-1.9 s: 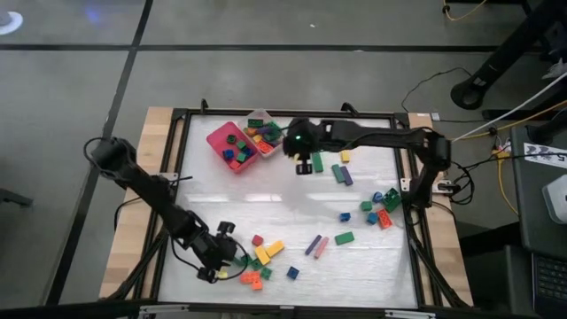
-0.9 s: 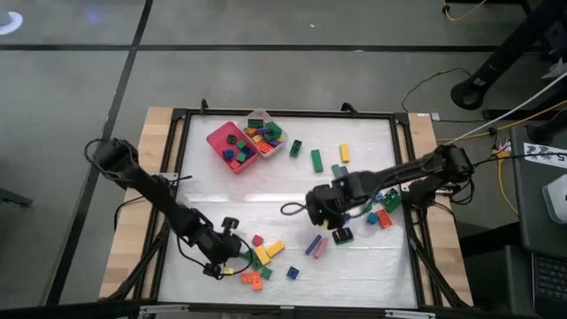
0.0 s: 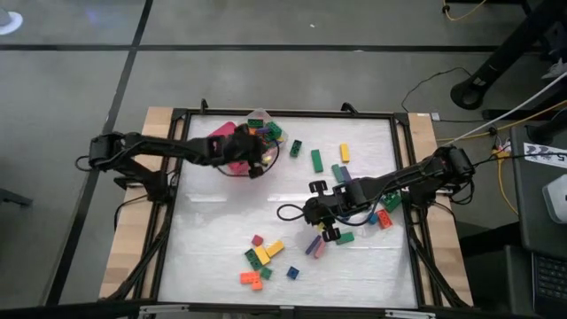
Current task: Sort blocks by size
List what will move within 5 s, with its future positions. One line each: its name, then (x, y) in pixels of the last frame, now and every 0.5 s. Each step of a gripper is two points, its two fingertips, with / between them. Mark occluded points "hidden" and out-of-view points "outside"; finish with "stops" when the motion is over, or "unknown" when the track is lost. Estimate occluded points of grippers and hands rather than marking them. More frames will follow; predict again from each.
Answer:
long purple block: (313, 245) (313, 245) (313, 245) (313, 245) (313, 245) hidden (264, 138) stops
robot's left gripper: (265, 147)/(267, 150) (265, 136)/(269, 143) (268, 138)/(272, 146) (269, 141)/(273, 150) (267, 152)/(270, 161) (247, 213)/(248, 222) (242, 226)/(243, 235) (244, 222)/(245, 232) (257, 225)/(256, 236) (260, 234)/(258, 244) (258, 236)/(256, 245)
robot's right gripper: (313, 218)/(311, 212) (313, 224)/(310, 211) (318, 241)/(312, 230) (319, 244)/(312, 235) (317, 241)/(312, 234) (301, 219)/(299, 217) (274, 155)/(273, 152) (273, 140)/(272, 133) (286, 133)/(285, 125) (308, 140)/(308, 131) (316, 156)/(316, 148)

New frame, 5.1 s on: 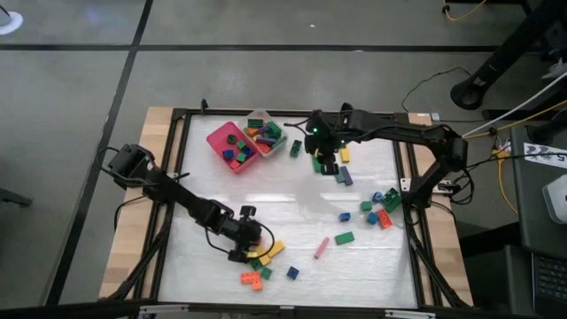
red cube: (257, 240) (259, 207) (260, 189) hidden hidden hidden hidden (234, 149) stops
long pink block: (322, 247) (322, 247) (322, 247) (320, 247) (315, 246) (310, 245) (303, 249) (293, 259) stops
robot's left gripper: (259, 235)/(256, 244) (264, 220)/(263, 227) (248, 157)/(250, 164) (235, 137)/(240, 144) (235, 138)/(242, 146) (237, 141)/(243, 150) (246, 164)/(250, 173) (249, 179)/(251, 188) (258, 187)/(260, 196) (284, 230)/(281, 239) (285, 232)/(282, 241)
robot's right gripper: (316, 160)/(315, 152) (320, 205)/(316, 197) (323, 238)/(318, 230) (328, 256)/(323, 248) (327, 248)/(323, 241) (326, 242)/(322, 234) (297, 217)/(296, 216) (294, 207)/(294, 205) (296, 225)/(296, 217) (300, 246)/(300, 238) (296, 266)/(294, 257)

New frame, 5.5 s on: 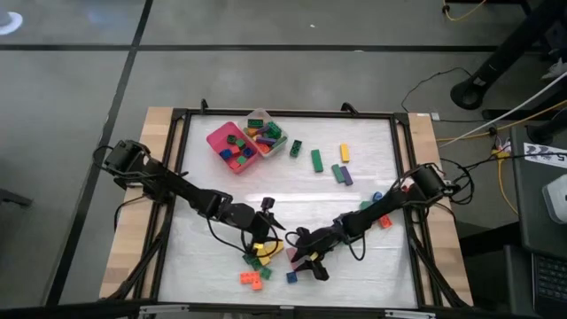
long pink block: (293, 259) (289, 238) (282, 201) (285, 194) (287, 189) (287, 189) (288, 191) (289, 190) (277, 175) (273, 149) (273, 132)
robot's left gripper: (285, 231)/(282, 240) (285, 231)/(282, 240) (286, 222)/(284, 231) (275, 205)/(274, 213) (273, 197)/(272, 205) (272, 195)/(272, 204) (270, 196)/(269, 204) (270, 196)/(270, 204) (268, 185)/(269, 193) (267, 175)/(268, 182) (266, 168)/(268, 176)
robot's right gripper: (294, 270)/(292, 262) (287, 245)/(286, 237) (281, 209)/(282, 202) (285, 185)/(289, 178) (284, 189)/(288, 183) (283, 190)/(289, 181) (284, 191)/(292, 181) (286, 191)/(292, 182) (276, 180)/(277, 177) (271, 138)/(273, 135) (274, 137)/(276, 133)

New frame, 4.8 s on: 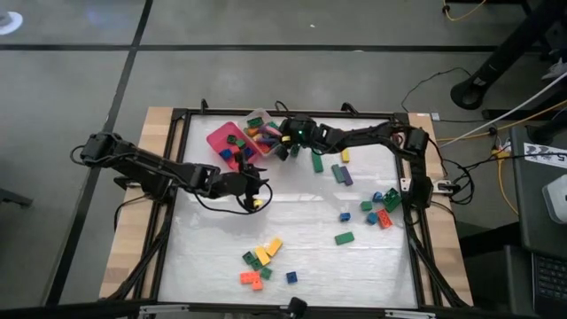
robot's left gripper: (267, 170)/(268, 178) (266, 171)/(268, 179) (267, 206)/(266, 214) (265, 217)/(263, 226) (259, 239)/(255, 247) (264, 246)/(260, 253) (263, 252)/(258, 258) (264, 252)/(258, 258) (267, 250)/(261, 257) (269, 246)/(261, 256) (270, 244)/(262, 253)
robot's right gripper: (274, 136)/(276, 132) (274, 137)/(277, 133) (274, 137)/(279, 130) (273, 134)/(277, 126) (286, 148)/(288, 139) (313, 167)/(314, 157) (316, 177)/(316, 167) (328, 177)/(328, 166) (333, 169)/(333, 158) (338, 185)/(338, 174) (338, 206)/(338, 198)

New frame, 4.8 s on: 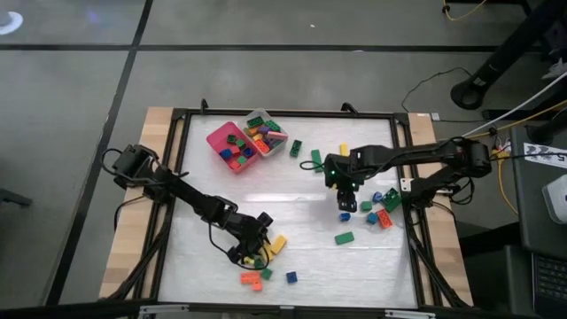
yellow rectangular block: (266, 252) (265, 252) (267, 251) (276, 221) hidden hidden hidden hidden (251, 128) stops
small blue brick: (345, 217) hidden hidden hidden hidden hidden hidden hidden hidden hidden (280, 185)
robot's left gripper: (270, 245)/(262, 254) (269, 244)/(261, 253) (268, 246)/(263, 251) (276, 233)/(272, 240) (277, 156)/(278, 164) (256, 130)/(259, 137) (253, 126)/(258, 136) (250, 132)/(253, 140) (246, 135)/(250, 142) (248, 139)/(252, 146) (247, 156)/(250, 163)
robot's right gripper: (338, 202)/(339, 193) (338, 212)/(337, 202) (346, 220)/(346, 210) (348, 221)/(348, 211) (344, 222)/(344, 212) (341, 222)/(341, 212) (340, 222)/(340, 213) (328, 220)/(328, 215) (328, 223)/(327, 212) (327, 220)/(327, 215) (278, 189)/(278, 184)

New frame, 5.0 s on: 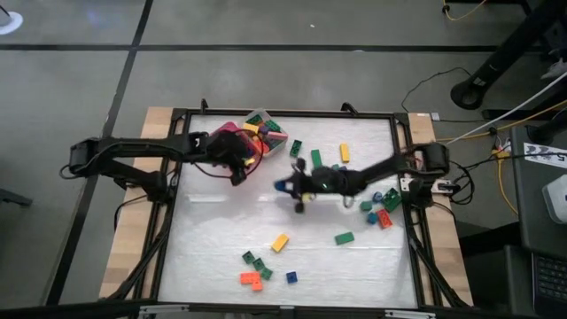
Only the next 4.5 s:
small blue brick: (280, 185) (247, 160) (241, 151) stops
robot's left gripper: (247, 156)/(250, 163) (239, 176)/(241, 184) (236, 194)/(237, 202) (244, 218)/(242, 226) (252, 249)/(247, 258) (262, 251)/(259, 259) (267, 245)/(264, 257) (258, 253)/(250, 266) (255, 253)/(246, 264) (255, 253)/(245, 264)
robot's right gripper: (278, 189)/(278, 184) (240, 160)/(241, 155) (238, 157)/(239, 148) (269, 149)/(270, 139) (314, 162)/(314, 151) (321, 171)/(321, 161) (321, 172)/(321, 162) (324, 175)/(323, 166) (331, 187)/(330, 178) (341, 192)/(341, 184)

